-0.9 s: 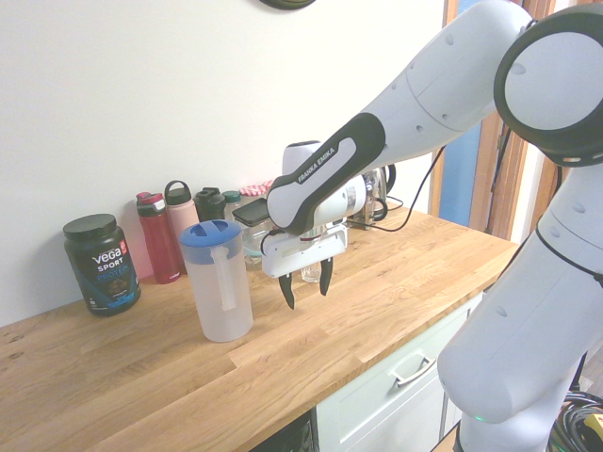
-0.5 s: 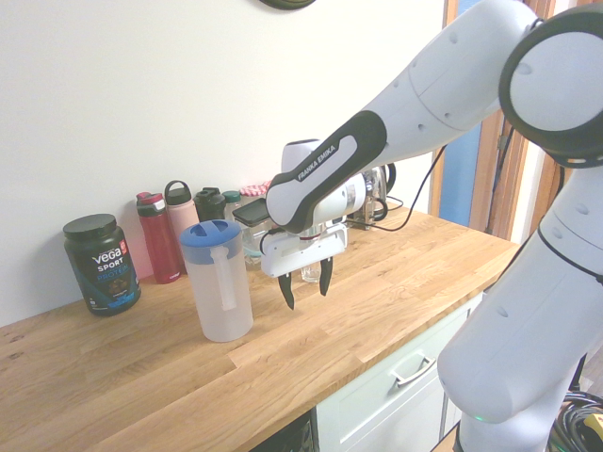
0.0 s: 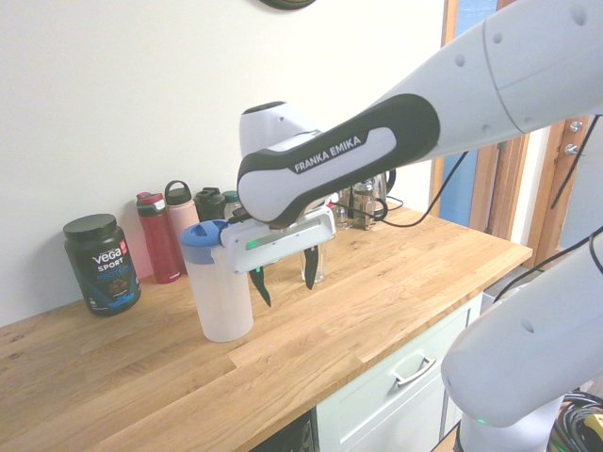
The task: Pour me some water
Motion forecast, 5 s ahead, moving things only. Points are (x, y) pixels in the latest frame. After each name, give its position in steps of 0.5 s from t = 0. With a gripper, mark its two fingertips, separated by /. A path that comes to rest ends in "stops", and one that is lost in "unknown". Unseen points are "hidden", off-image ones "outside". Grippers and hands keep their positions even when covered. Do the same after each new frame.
translucent pitcher with blue lid: (218, 281) (218, 281) (218, 281) (218, 281) (218, 281) (215, 281) (214, 284) (241, 279) (301, 275) (365, 258) (382, 231)
white robot gripper with black fingers: (269, 306)/(310, 290) (225, 307)/(270, 288) (207, 294)/(250, 278) (207, 288)/(242, 275) (210, 283)/(235, 274) (214, 280)/(230, 273) (218, 280)/(233, 272) (254, 269)/(265, 261) (323, 254)/(329, 246) (391, 231)/(391, 224) (402, 204)/(399, 199)

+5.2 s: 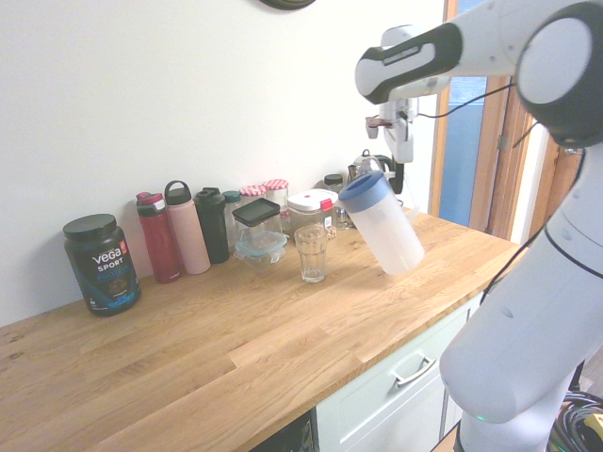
translucent pitcher with blue lid: (382, 222) (375, 211) (378, 197) (374, 205) (367, 209) (366, 192) (351, 207) (305, 228) (260, 250) (217, 270) (215, 275)
white robot gripper with black fingers: (398, 194)/(394, 190) (380, 183)/(377, 179) (376, 169)/(373, 166) (369, 178)/(365, 175) (364, 183)/(360, 179) (375, 164)/(372, 160) (368, 183)/(367, 177) (325, 210)/(327, 204) (281, 238)/(287, 231) (240, 264)/(249, 257) (231, 270)/(242, 262)

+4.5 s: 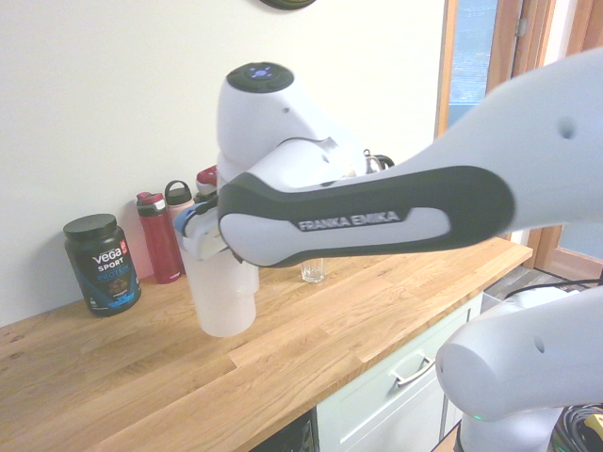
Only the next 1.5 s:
translucent pitcher with blue lid: (218, 269) (215, 274) (212, 280) (210, 284)
white robot gripper with black fingers: (240, 264)/(250, 256) (232, 269)/(242, 262) (223, 275)/(235, 268) (215, 281)/(228, 273)

